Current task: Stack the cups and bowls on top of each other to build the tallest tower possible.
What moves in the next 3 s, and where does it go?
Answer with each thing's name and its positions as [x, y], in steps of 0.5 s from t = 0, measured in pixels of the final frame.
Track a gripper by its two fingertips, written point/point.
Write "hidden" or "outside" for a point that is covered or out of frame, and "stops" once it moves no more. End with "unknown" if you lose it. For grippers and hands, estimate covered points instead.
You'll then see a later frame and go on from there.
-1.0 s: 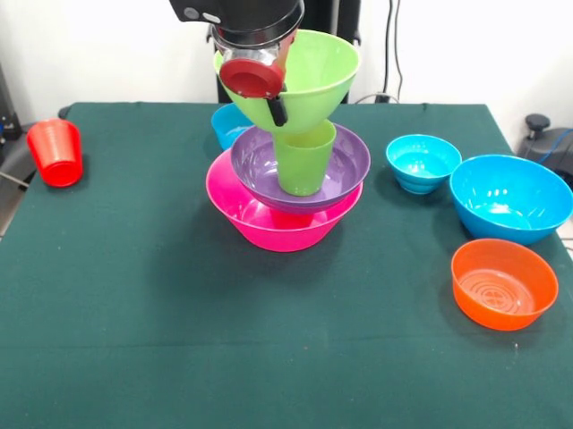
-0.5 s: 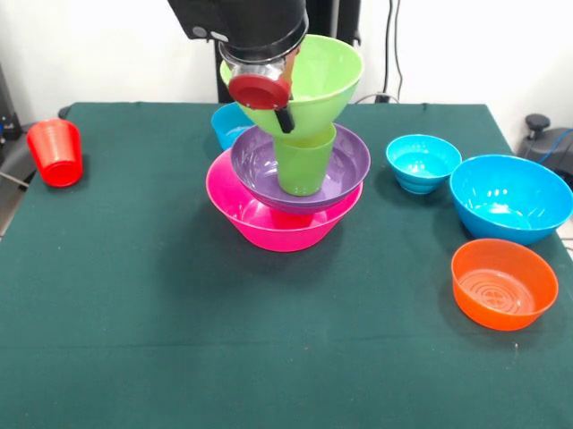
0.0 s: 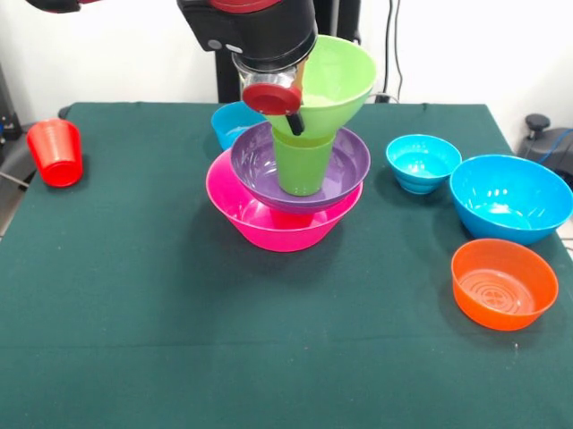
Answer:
gripper: [303, 119]/[303, 119] [303, 121]/[303, 121] [301, 122]/[301, 122] [300, 111]/[294, 140] [295, 105]/[288, 135] [281, 81]/[272, 110] [276, 54]/[265, 81]

